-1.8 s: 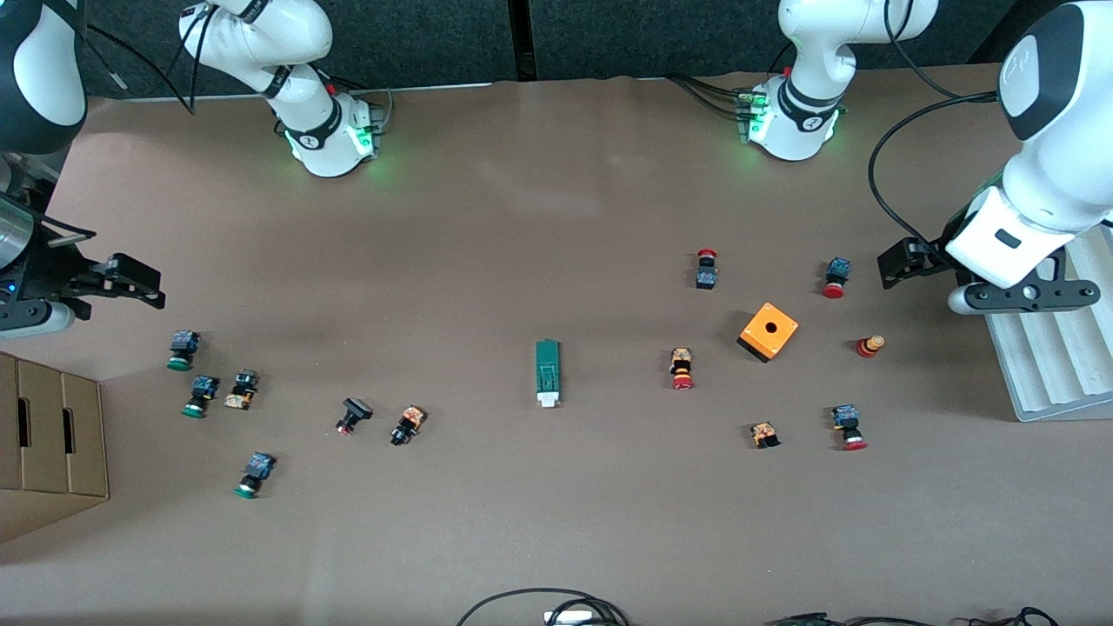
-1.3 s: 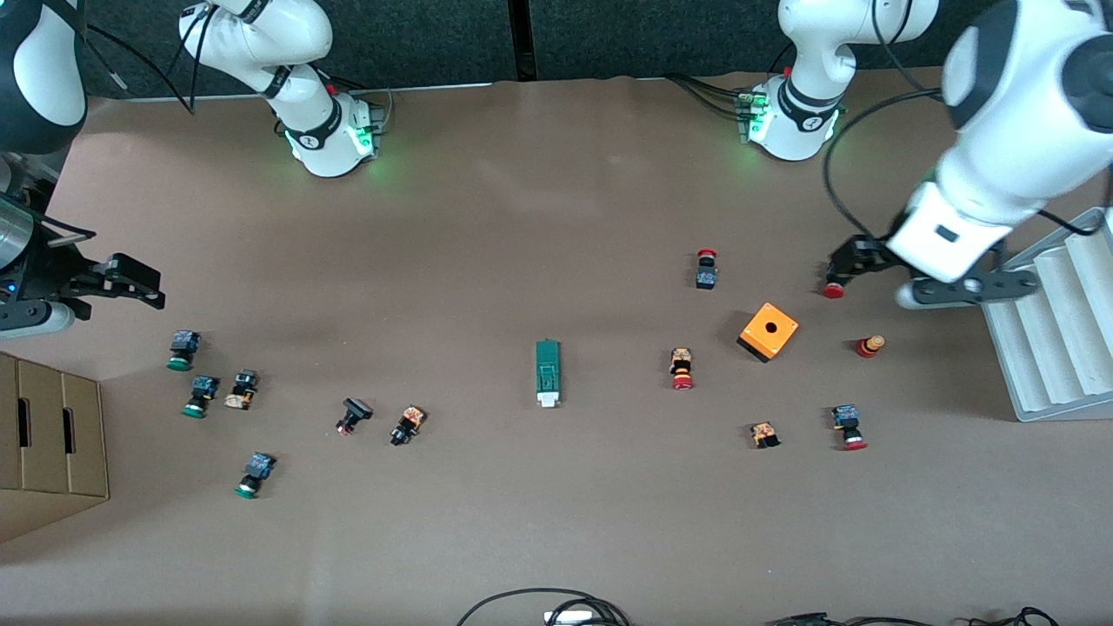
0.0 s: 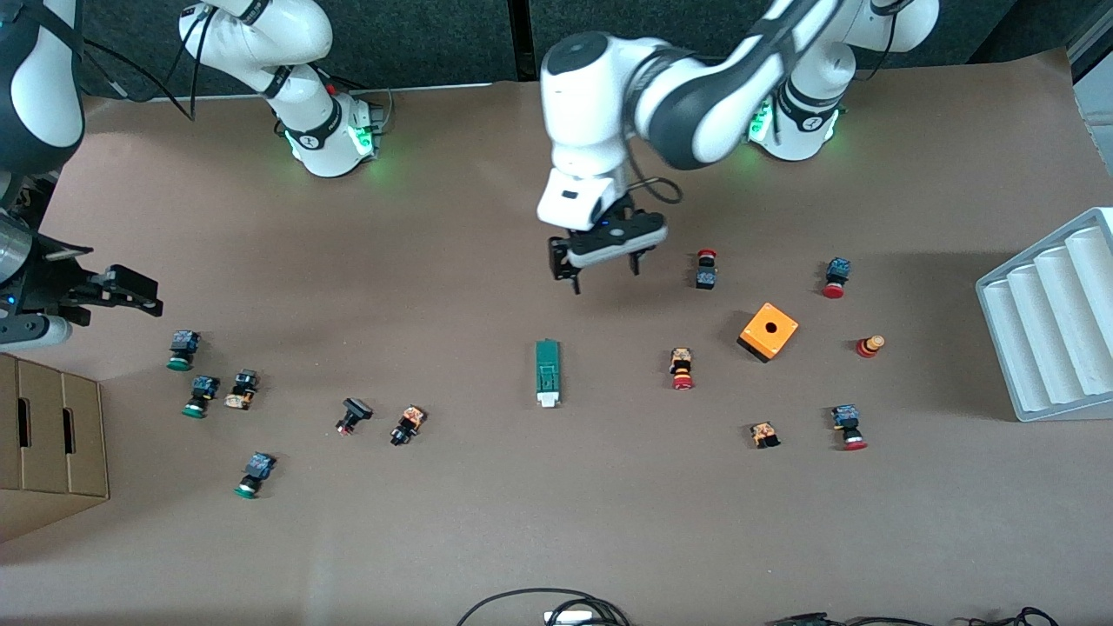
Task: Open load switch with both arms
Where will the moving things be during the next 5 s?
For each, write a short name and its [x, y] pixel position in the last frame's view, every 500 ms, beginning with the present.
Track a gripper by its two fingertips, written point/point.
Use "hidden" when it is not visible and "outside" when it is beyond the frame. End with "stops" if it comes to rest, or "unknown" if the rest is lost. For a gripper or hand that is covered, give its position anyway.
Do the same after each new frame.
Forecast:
robot's left gripper: [578, 291]/[631, 273] [543, 313]/[593, 300] [520, 318]/[567, 309] [518, 334]/[563, 331] [524, 339]/[568, 337] [526, 337]/[569, 335] [525, 338]/[568, 337] [523, 348]/[565, 348] stops
robot's right gripper: [92, 321]/[158, 312] [111, 331]/[174, 322] [170, 352]/[226, 347] [278, 367]/[326, 382] [389, 367]/[427, 400] [484, 366]/[504, 412] [530, 386]/[540, 432] [539, 386]/[546, 429] [545, 379]/[550, 418] [550, 376]/[554, 412] [551, 377]/[554, 407]

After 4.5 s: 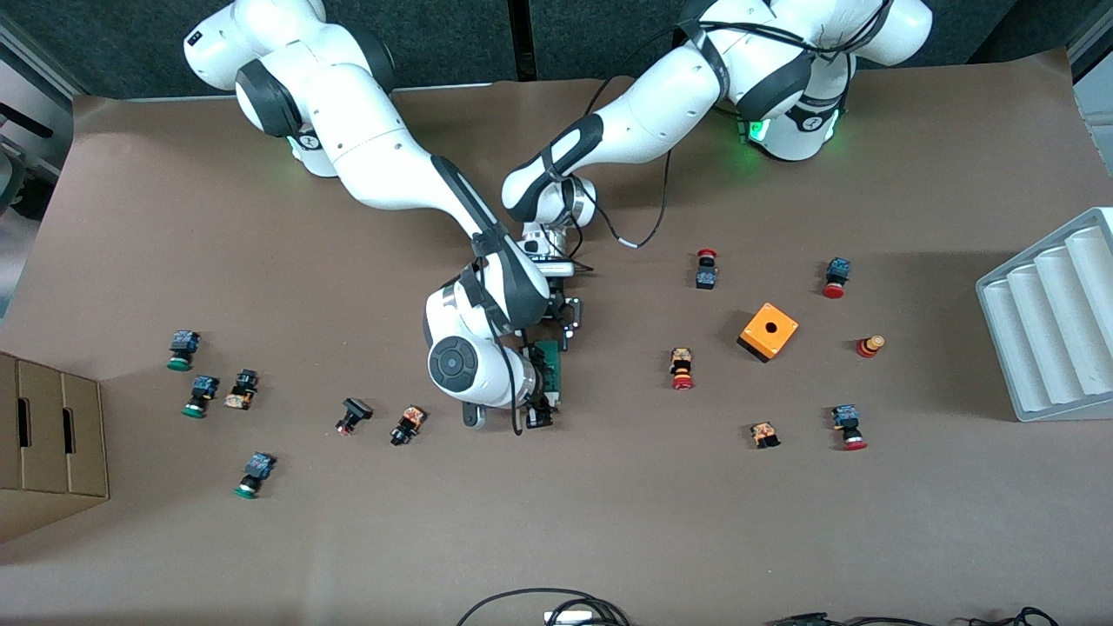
robot's right gripper: [550, 376]/[554, 412] [551, 377]/[554, 407] [551, 382]/[554, 405] [551, 385]/[553, 404] [552, 385]/[553, 403] [552, 383]/[554, 401] [556, 373]/[559, 391] [558, 367]/[561, 385] [554, 366]/[557, 384] stops

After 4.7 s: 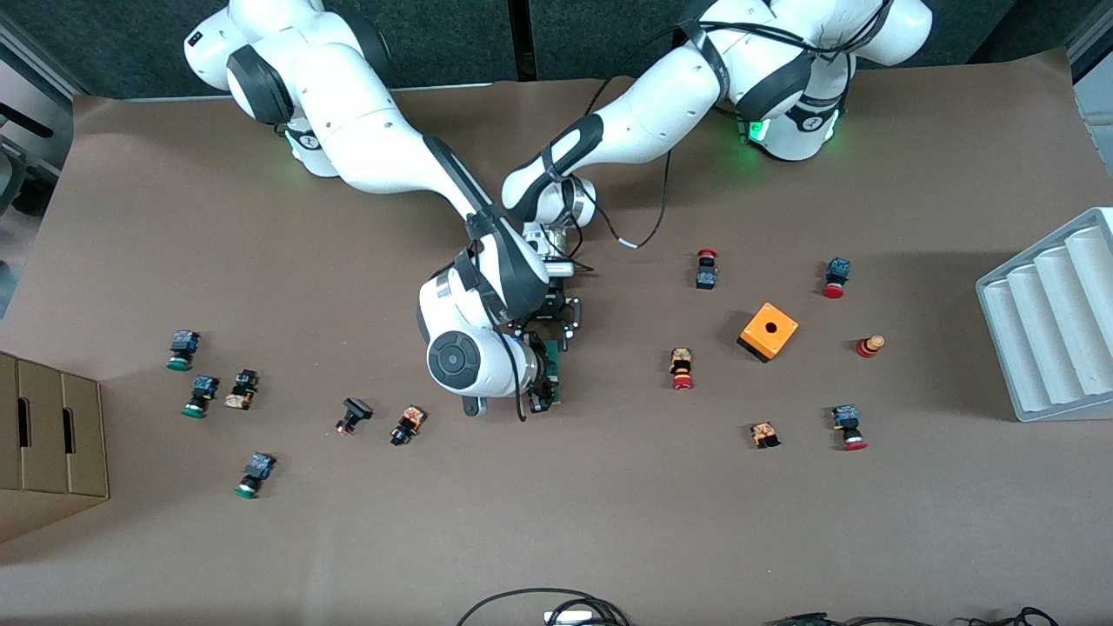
robot's right gripper: [550, 365]/[553, 383] [546, 360]/[549, 378] [548, 351]/[551, 369] [546, 345]/[550, 362] [546, 340]/[550, 357] [545, 339]/[549, 356] [545, 340]/[549, 357] [539, 337]/[546, 365] [479, 346]/[496, 391] [326, 327]/[365, 361] [165, 300]/[220, 308]

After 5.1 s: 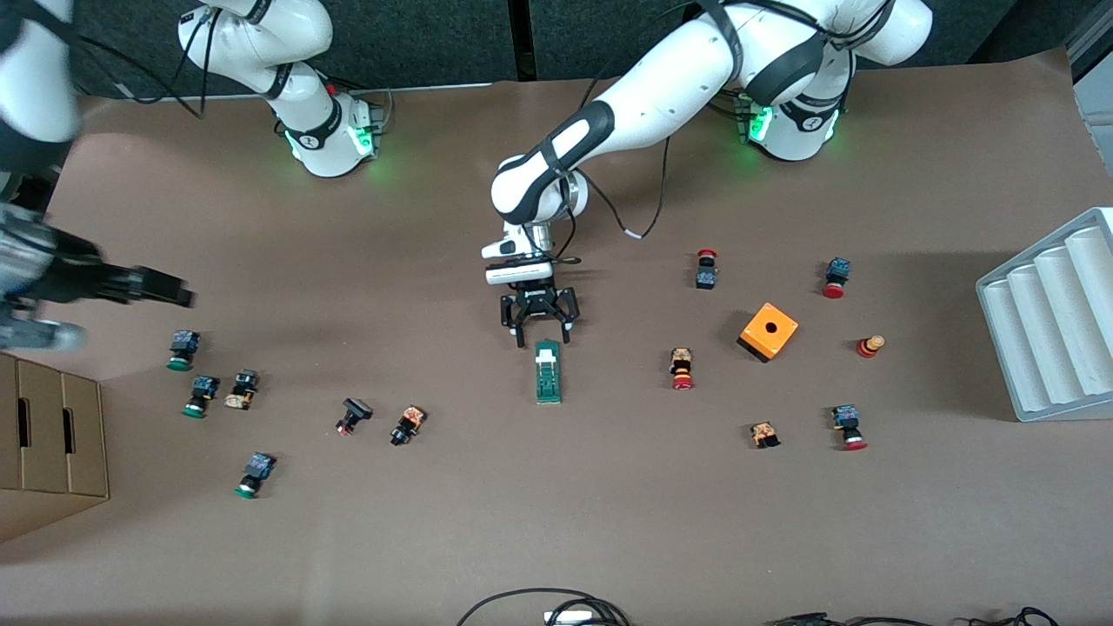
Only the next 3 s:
robot's left gripper: [523, 349]/[565, 345] [531, 340]/[571, 339] [548, 317]/[588, 330] [590, 302]/[639, 322] [696, 304]/[758, 327] [819, 329]/[893, 342] [891, 295]/[965, 296]
robot's right gripper: [132, 299]/[188, 302] [72, 296]/[135, 290] [62, 298]/[127, 292] [60, 306]/[127, 300] [65, 313]/[132, 307] stops

